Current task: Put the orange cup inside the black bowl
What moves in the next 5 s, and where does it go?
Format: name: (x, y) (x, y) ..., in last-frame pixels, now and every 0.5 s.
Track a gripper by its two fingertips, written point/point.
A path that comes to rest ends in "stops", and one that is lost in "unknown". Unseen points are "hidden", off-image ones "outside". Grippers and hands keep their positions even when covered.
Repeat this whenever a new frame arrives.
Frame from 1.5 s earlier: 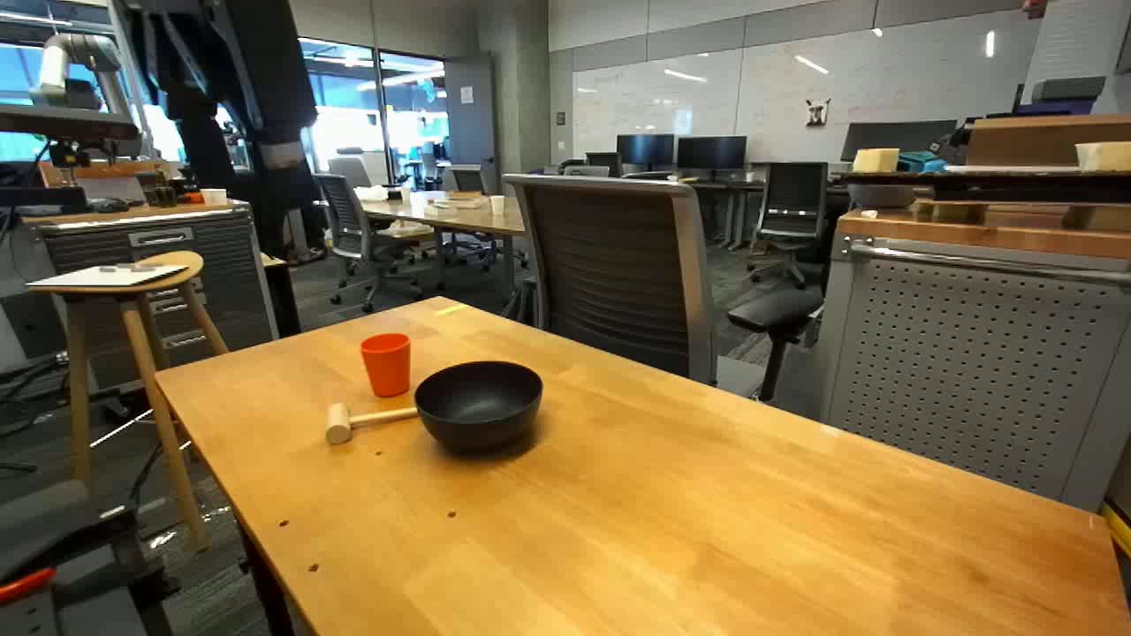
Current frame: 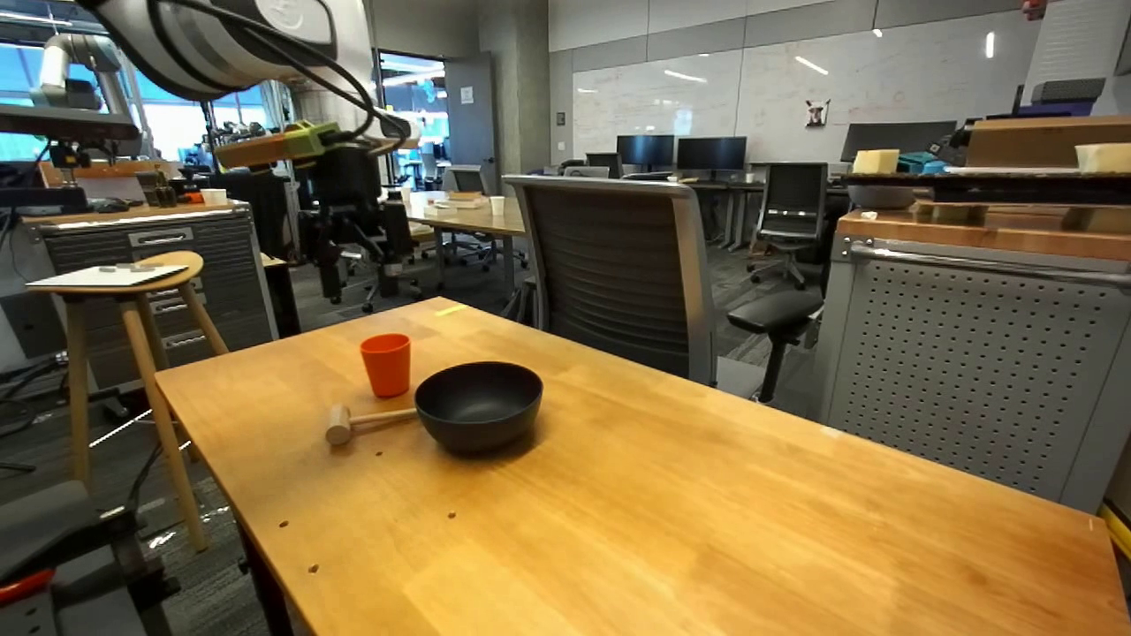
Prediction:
orange cup: (387, 364) (387, 364) (387, 364) (387, 364) (395, 357) (414, 338) (433, 320) (445, 345) (456, 371) (457, 398) (463, 399)
gripper: (391, 297)/(337, 298) (441, 328)/(391, 331) (446, 334)/(398, 331) (428, 354)/(383, 345) (408, 375)/(387, 369) (398, 368)/(394, 367) (451, 319)/(447, 318) (497, 316)/(494, 316) (474, 370)/(471, 369) (473, 407)/(469, 405) (492, 338)/(459, 329)

